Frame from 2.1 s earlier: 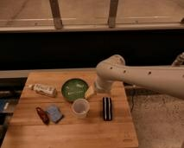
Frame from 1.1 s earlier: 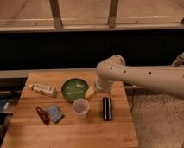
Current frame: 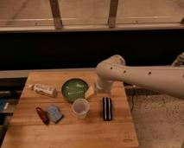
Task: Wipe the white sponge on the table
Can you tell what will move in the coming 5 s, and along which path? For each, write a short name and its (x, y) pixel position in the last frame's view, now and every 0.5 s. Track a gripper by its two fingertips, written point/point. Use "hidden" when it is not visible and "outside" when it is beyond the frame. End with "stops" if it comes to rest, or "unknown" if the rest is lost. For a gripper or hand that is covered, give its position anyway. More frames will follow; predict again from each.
robot's right gripper: (87, 98)/(107, 94) (85, 95)/(105, 91) (68, 90)/(87, 82) (57, 93)/(76, 82) (57, 93)/(76, 82) (51, 100)/(68, 86) (49, 106)/(65, 92) (48, 111)/(63, 97) (46, 115)/(62, 102) (46, 114)/(62, 102) (45, 117)/(60, 104)

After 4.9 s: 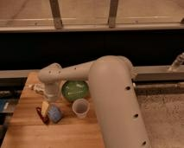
blue-grey sponge: (55, 114) (55, 114) (55, 114) (55, 114) (55, 115) (53, 116) (50, 119) (51, 115) (55, 114) (59, 113) (57, 110)
dark red snack wrapper: (43, 116) (43, 116) (43, 116) (43, 116) (43, 116) (42, 117) (38, 121) stops
robot's right gripper: (45, 117)/(61, 104) (45, 119)/(60, 106) (46, 120)/(61, 108) (47, 120)/(62, 109) (49, 119)/(61, 110) (54, 117)/(56, 115) (53, 118)/(54, 117) (54, 114)/(55, 113) (58, 113)/(59, 113) (63, 111)/(64, 111) (61, 108)/(62, 108)

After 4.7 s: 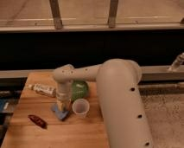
blue-grey sponge: (60, 112) (54, 109) (55, 111) (59, 115) (63, 119) (59, 116) (53, 112) (45, 122) (56, 124) (62, 118) (62, 110)
dark red snack wrapper: (38, 121) (38, 121) (37, 122) (37, 123) (36, 124) (36, 125) (36, 125) (34, 127) (34, 129) stops
robot's right gripper: (63, 110)/(64, 109) (58, 107)/(59, 106) (50, 110)/(51, 110) (55, 119)/(55, 119) (66, 119)/(67, 119) (63, 112)/(64, 112) (55, 108)/(56, 107) (48, 119)/(49, 118) (56, 125)/(57, 124) (68, 117)/(69, 116) (65, 107)/(66, 106)

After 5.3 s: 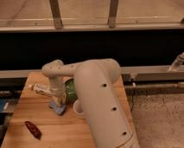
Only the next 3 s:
blue-grey sponge: (57, 107) (47, 114) (55, 117) (64, 121) (59, 116) (54, 112) (51, 110)
robot's right gripper: (61, 106)/(62, 105) (50, 112)/(51, 111) (51, 120)/(52, 119) (67, 118)/(67, 117) (64, 111)/(65, 110) (52, 107)/(57, 103) (50, 113)/(61, 102)

